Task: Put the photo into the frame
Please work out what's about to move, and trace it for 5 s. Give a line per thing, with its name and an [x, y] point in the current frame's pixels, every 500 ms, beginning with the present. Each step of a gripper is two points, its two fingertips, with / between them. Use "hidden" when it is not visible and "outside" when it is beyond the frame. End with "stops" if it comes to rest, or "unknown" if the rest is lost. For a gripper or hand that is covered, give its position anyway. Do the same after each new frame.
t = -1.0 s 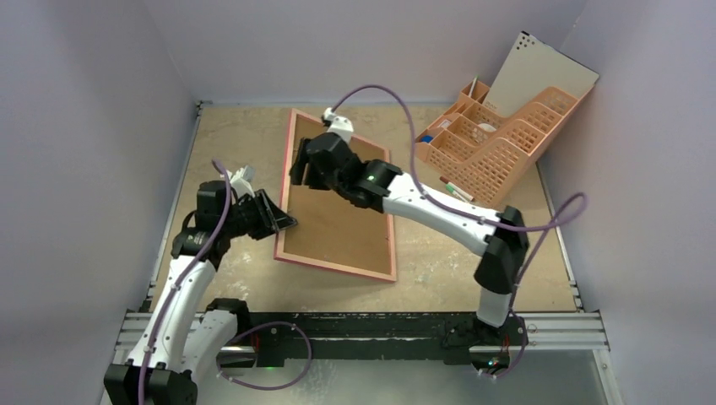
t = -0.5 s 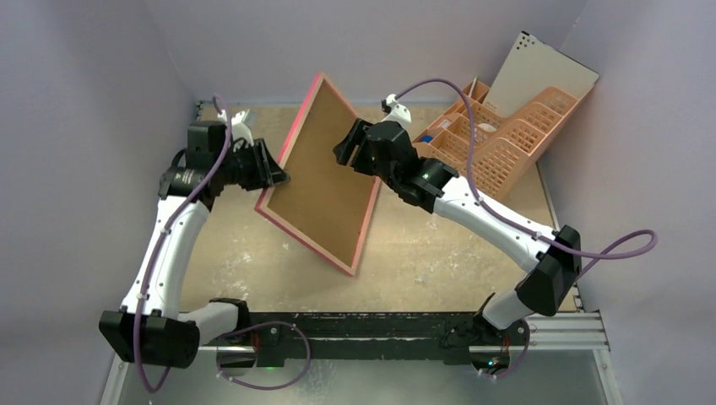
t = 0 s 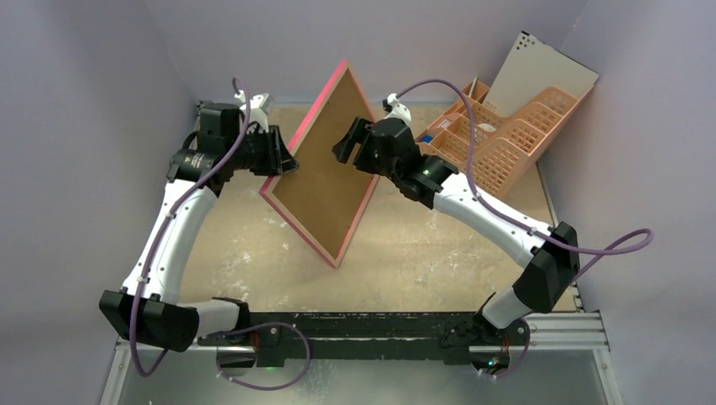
pink picture frame with photo: [326, 167] [335, 167] [343, 168] [353, 170] [368, 175] [380, 182] [370, 189] [350, 197] [339, 207] [337, 214] [338, 217]
robot's left gripper: [291, 164]/[298, 164] [298, 165]/[306, 166] [308, 164]/[315, 167] [321, 166]/[338, 178] [335, 151]/[349, 164] [326, 145]/[345, 153] [309, 159]/[332, 161] [293, 173]/[318, 174] [295, 197]/[318, 196] [288, 213]/[311, 209] [274, 229]/[297, 221]
robot's right gripper: [336, 147]/[360, 155] [321, 119]/[348, 129] [322, 117]/[350, 127] [338, 121]/[363, 130] [360, 134]/[383, 142] [392, 151]/[406, 157] [408, 162]/[415, 165] [374, 180]/[379, 182] [365, 193]/[372, 196] [368, 204]/[381, 208] [377, 205]/[393, 210]

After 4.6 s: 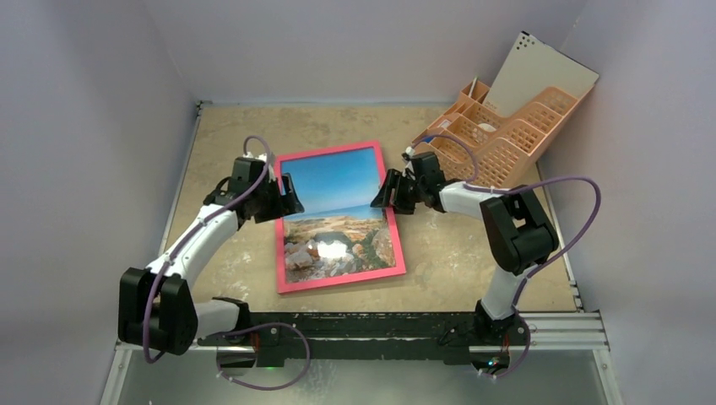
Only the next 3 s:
robot's left gripper: [280, 215]/[303, 209] [269, 232]/[293, 224] [273, 238]/[295, 229] [278, 226]/[298, 215] [260, 211]/[287, 198] [232, 188]/[262, 176] [185, 195]/[217, 178]
robot's right gripper: [372, 204]/[387, 209] [378, 205]/[393, 209] [378, 205]/[392, 210] [375, 198]/[388, 202] [372, 177]/[392, 184] [425, 153]/[450, 161] [494, 154]/[518, 167]

